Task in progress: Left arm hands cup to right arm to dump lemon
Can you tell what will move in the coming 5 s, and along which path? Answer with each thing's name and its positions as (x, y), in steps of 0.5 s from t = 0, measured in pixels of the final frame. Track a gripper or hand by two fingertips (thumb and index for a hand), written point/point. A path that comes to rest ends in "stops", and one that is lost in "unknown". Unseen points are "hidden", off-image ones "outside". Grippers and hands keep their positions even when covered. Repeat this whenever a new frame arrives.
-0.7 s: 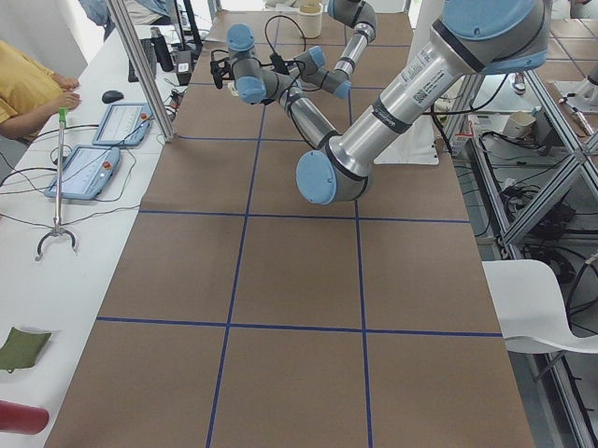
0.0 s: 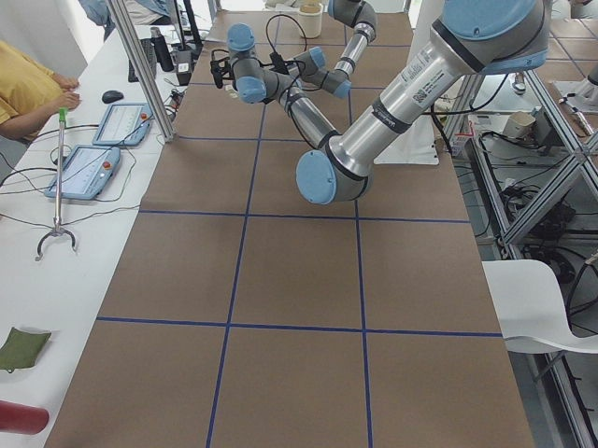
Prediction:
white cup: (238, 91) (238, 91) (238, 92) (238, 96) (232, 113) (229, 132) (235, 161) (243, 193) (261, 241) (265, 251) (270, 261)
hand on the left: (77, 94)/(80, 101) (77, 94)/(80, 101) (79, 77)/(84, 84) (82, 61)/(87, 66) (81, 61)/(86, 67) (79, 63)/(84, 69) (74, 74)/(79, 80) (70, 84)/(74, 91) (73, 91)/(77, 99) stops
robot's left gripper: (246, 96)/(245, 94) (245, 95)/(245, 94) (245, 95)/(245, 94) (244, 98)/(244, 97) (238, 112)/(237, 111) (228, 133)/(228, 132) (228, 157)/(228, 156) (238, 195)/(238, 194) (253, 241)/(253, 240) (263, 259)/(263, 258) (263, 263)/(265, 260)
robot's right gripper: (250, 102)/(242, 83) (252, 102)/(244, 83) (265, 102)/(256, 83) (277, 96)/(268, 77) (273, 86)/(265, 68) (255, 79)/(249, 61) (239, 69)/(233, 53) (238, 55)/(231, 43) (241, 40)/(234, 28) (244, 20)/(236, 11) (249, 14)/(241, 6)

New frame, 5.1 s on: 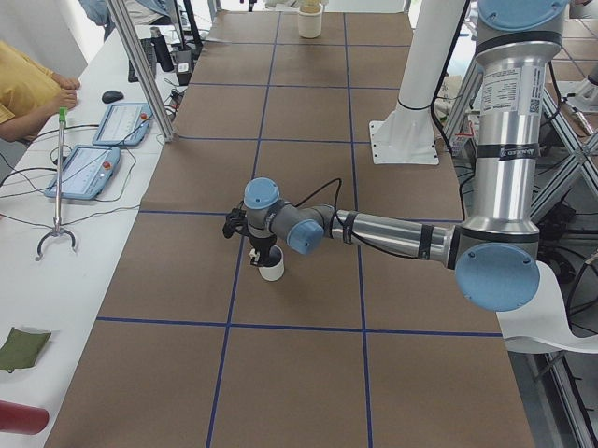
reacher tool with green handle: (59, 184) (59, 184) (59, 184) (59, 184) (59, 184) (59, 184) (59, 184) (58, 184) (56, 183) (52, 176) (46, 161)
hand on the left: (73, 91)/(77, 98) (73, 91)/(77, 98) (50, 60)/(66, 63) (56, 57)/(86, 66) (70, 74)/(88, 72) (74, 87)/(83, 83) (65, 96)/(70, 101) (56, 105)/(59, 117) (56, 106)/(61, 117) (52, 102)/(59, 111) (43, 92)/(52, 94)
robot's left gripper: (262, 264)/(265, 258) (250, 274)/(261, 251) (236, 306)/(252, 278) (245, 332)/(258, 300) (251, 326)/(263, 293) (255, 318)/(267, 284) (267, 315)/(278, 282) (272, 318)/(282, 285) (274, 322)/(284, 288) stops
robot's right gripper: (251, 14)/(243, 6) (257, 14)/(250, 6) (259, 5)/outside (271, 11)/(268, 3) (286, 13)/(285, 6) (294, 9)/(293, 2) stops

